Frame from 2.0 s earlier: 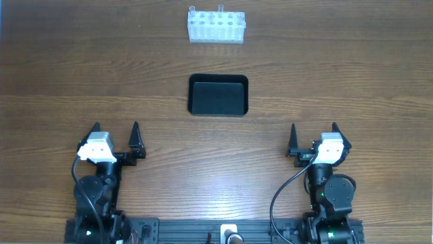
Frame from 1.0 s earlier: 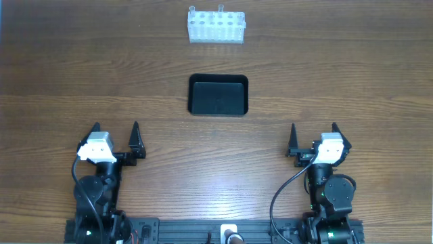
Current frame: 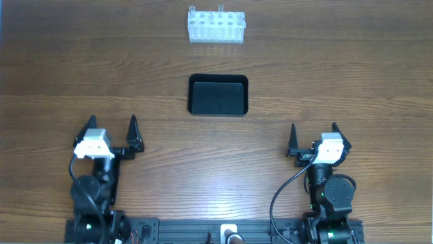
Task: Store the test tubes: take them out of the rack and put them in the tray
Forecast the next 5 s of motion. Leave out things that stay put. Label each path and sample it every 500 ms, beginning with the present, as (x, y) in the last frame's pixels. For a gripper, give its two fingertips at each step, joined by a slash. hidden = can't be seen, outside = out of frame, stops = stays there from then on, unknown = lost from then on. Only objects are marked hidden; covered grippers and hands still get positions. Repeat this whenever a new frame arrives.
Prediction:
robot's left gripper: (95, 115)/(132, 115) (112, 37)/(151, 40) outside/(196, 2) (176, 4)/(206, 7) (179, 7)/(202, 9) (183, 5)/(200, 6) (187, 6)/(199, 6) (190, 8)/(199, 9) (192, 7)/(197, 8) (193, 8)/(196, 8) outside

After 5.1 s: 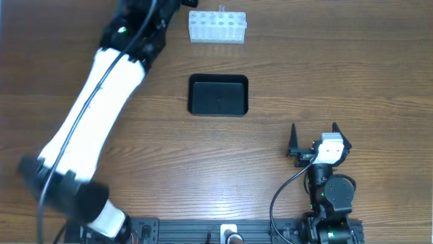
clear test tube: hidden (196, 71) (200, 83) (198, 94) stops
robot's left gripper: outside (195, 58)/(199, 58) (198, 69)/(202, 69) (198, 77)/(201, 77) (193, 78)/(204, 77) outside (204, 8)/(224, 7) (204, 8)/(220, 8) (211, 12)/(217, 12) (213, 11)/(216, 11) outside

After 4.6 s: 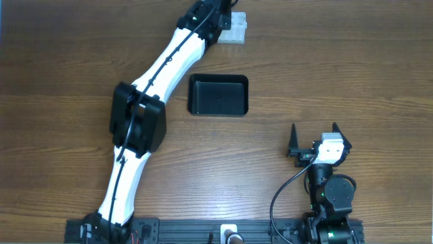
robot's left gripper: (212, 6)/(216, 6) (199, 14)/(203, 14) (205, 62)/(208, 62) (205, 77)/(209, 77) (197, 60)/(220, 59) (82, 9)/(127, 3) (81, 98)/(121, 96) (104, 118)/(140, 121) (107, 122)/(142, 124) stops

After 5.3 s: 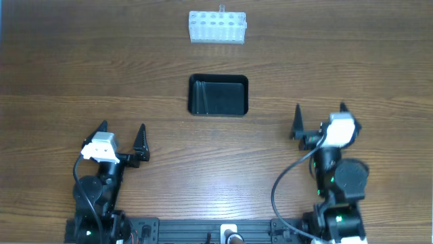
clear test tube: (221, 20) hidden hidden hidden hidden hidden hidden hidden hidden hidden (217, 97)
robot's right gripper: (299, 102)/(341, 100) (228, 50)/(261, 39) (199, 7)/(231, 6) (204, 8)/(231, 8) (216, 7)/(223, 7) (220, 8)/(223, 8) (221, 7)/(223, 7) outside (219, 62)/(220, 62) (212, 72)/(214, 72) (206, 78)/(222, 77)

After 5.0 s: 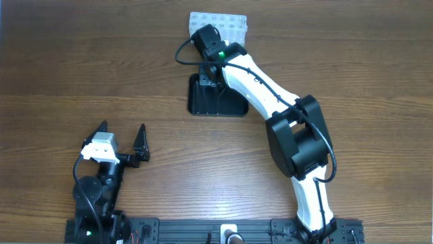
clear test tube: (242, 30) hidden hidden hidden hidden hidden (232, 80) (234, 86) (236, 93) (238, 99) (238, 99)
robot's right gripper: (206, 78)/(222, 77) outside (234, 6)/(255, 4) (237, 14)/(247, 14) (240, 14)/(242, 14) outside (232, 56)/(234, 56) (232, 74)/(235, 74) (225, 79)/(237, 80) (307, 4)/(352, 9) (308, 105)/(348, 109)

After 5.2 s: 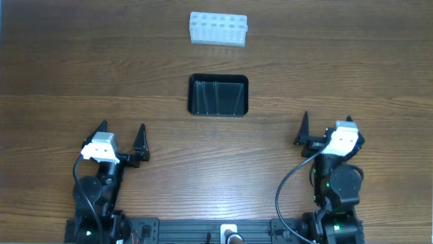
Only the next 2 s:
robot's right gripper: (308, 113)/(347, 117) (305, 122)/(342, 127) stops

